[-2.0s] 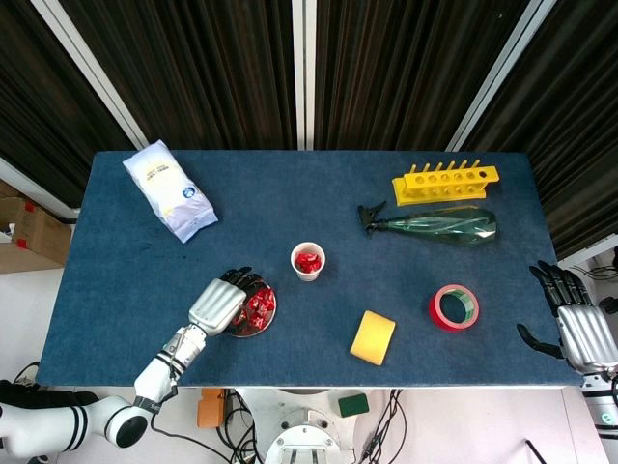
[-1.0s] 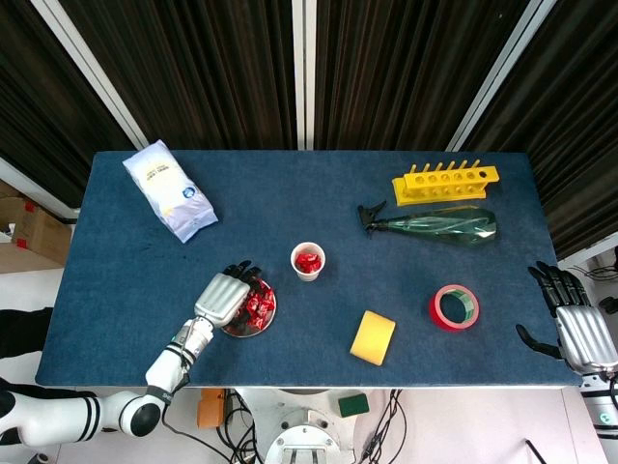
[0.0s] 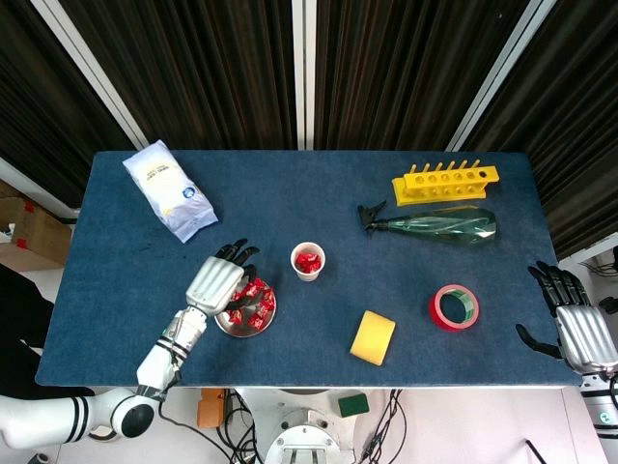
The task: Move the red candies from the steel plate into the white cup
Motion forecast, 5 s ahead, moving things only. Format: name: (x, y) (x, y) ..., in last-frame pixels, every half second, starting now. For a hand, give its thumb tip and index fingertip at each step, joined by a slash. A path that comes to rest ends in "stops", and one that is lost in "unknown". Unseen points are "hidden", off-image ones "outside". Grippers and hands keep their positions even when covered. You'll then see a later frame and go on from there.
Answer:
red wrapped candy: (250, 290) (292, 269) (306, 257) stops
red wrapped candy: (256, 321) (256, 321) (256, 321) (256, 321) (256, 322) (255, 326) (258, 326) (264, 315) (277, 285) (297, 267) (300, 260)
left robot hand: (249, 300)/(253, 278) (288, 279)/(297, 256) (301, 269)/(311, 241) (282, 290)/(294, 264) (259, 312)/(269, 292) (248, 329)/(256, 312) (253, 332)/(260, 316) (257, 324)/(263, 306) (263, 299)/(269, 280) (289, 278)/(295, 259) (291, 268)/(298, 250)

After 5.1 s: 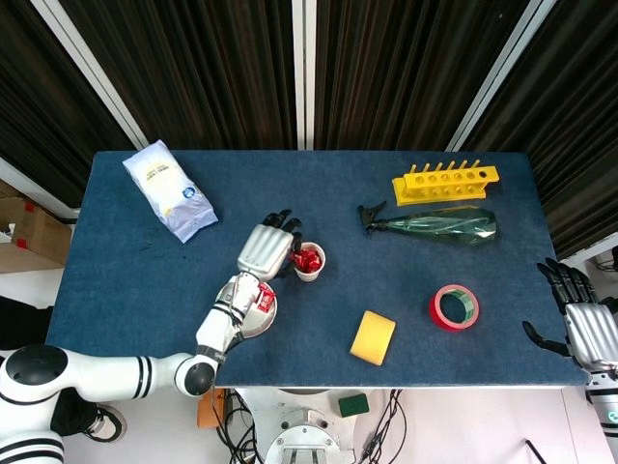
red wrapped candy: hidden hidden hidden (237, 315) (237, 315) (237, 315) (237, 315) (240, 316) (268, 288) (297, 264) (307, 257)
left robot hand: (291, 267)/(297, 248) (297, 268)/(304, 248) (293, 269)/(304, 243) (253, 291)/(263, 262) (234, 313)/(243, 285) (238, 325)/(248, 297) (236, 326)/(242, 300) (238, 325)/(246, 303) (263, 298)/(271, 276) (289, 273)/(296, 253) (292, 267)/(305, 238)

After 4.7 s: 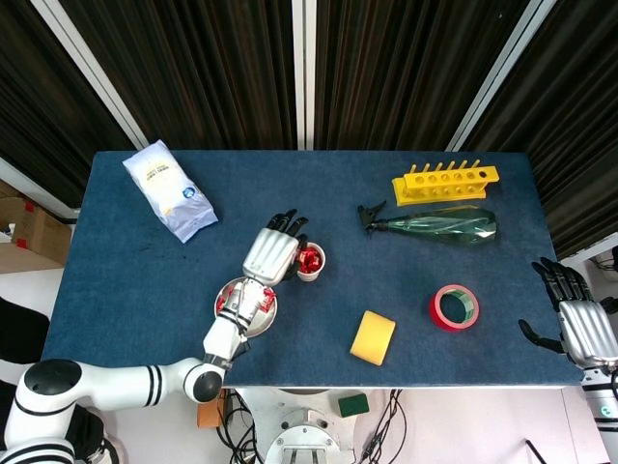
red wrapped candy: (225, 306) (225, 306) (231, 309) (229, 309) (228, 310) (230, 312) (235, 311) (264, 291) (306, 265) stops
left robot hand: (296, 266)/(304, 246) (290, 268)/(306, 233) (234, 295)/(243, 268) (226, 312)/(234, 286) (224, 320)/(231, 297) (226, 321)/(233, 299) (233, 321)/(237, 300) (260, 298)/(266, 280) (301, 273)/(309, 252) (300, 271)/(309, 251) (294, 273)/(305, 249)

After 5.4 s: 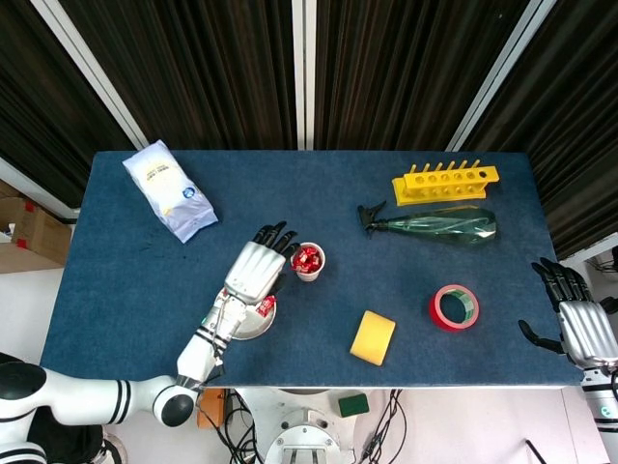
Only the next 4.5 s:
red wrapped candy: hidden (238, 299) (240, 300) (240, 300) (238, 302) (244, 294) (275, 270) (302, 253) (306, 254) (308, 256)
left robot hand: (284, 277)/(297, 246) (241, 296)/(253, 270) (233, 307)/(245, 285) (233, 307)/(244, 284) (230, 308)/(241, 286) (238, 300)/(246, 283) (269, 276)/(276, 260) (295, 259)/(303, 240) (299, 261)/(307, 242) (297, 260)/(308, 239)

